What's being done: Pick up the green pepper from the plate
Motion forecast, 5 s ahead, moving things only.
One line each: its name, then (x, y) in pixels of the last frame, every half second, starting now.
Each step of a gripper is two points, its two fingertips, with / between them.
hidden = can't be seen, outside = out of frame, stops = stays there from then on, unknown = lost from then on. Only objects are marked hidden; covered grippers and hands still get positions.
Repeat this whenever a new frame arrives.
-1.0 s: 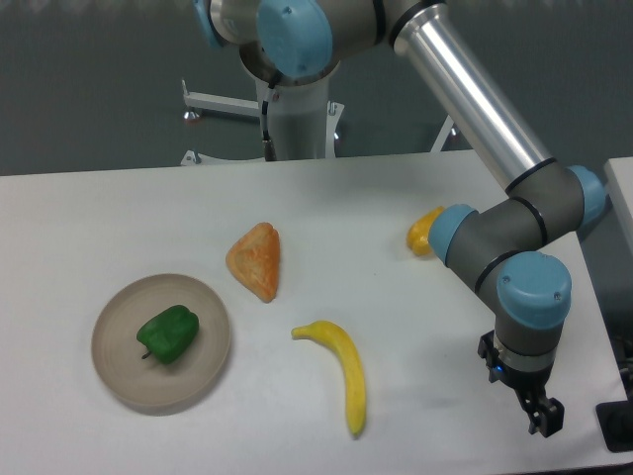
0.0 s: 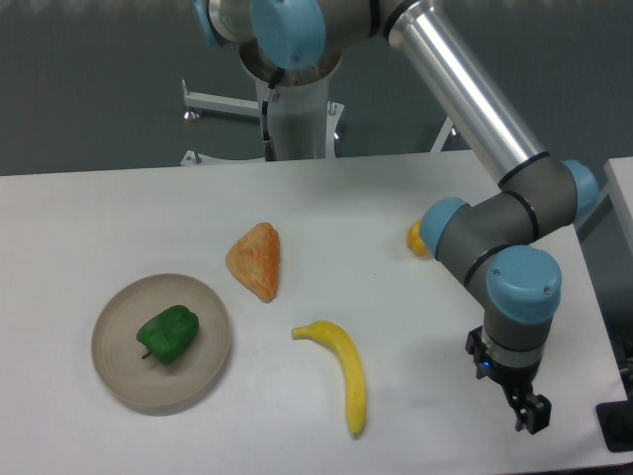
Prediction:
green pepper: (168, 333) (168, 333) (168, 333) (168, 333) (168, 333) (168, 333) (168, 333) (168, 333) (165, 334) (162, 334) (206, 334)
gripper: (524, 429)/(486, 379) (454, 399)/(413, 355) (355, 361)/(311, 325) (265, 336)/(219, 306) (222, 326)/(177, 297) (202, 332)/(159, 301) (197, 334)/(156, 303) (194, 334)/(153, 303) (184, 331)/(161, 314) (180, 330)/(163, 317) (207, 332)/(192, 319)

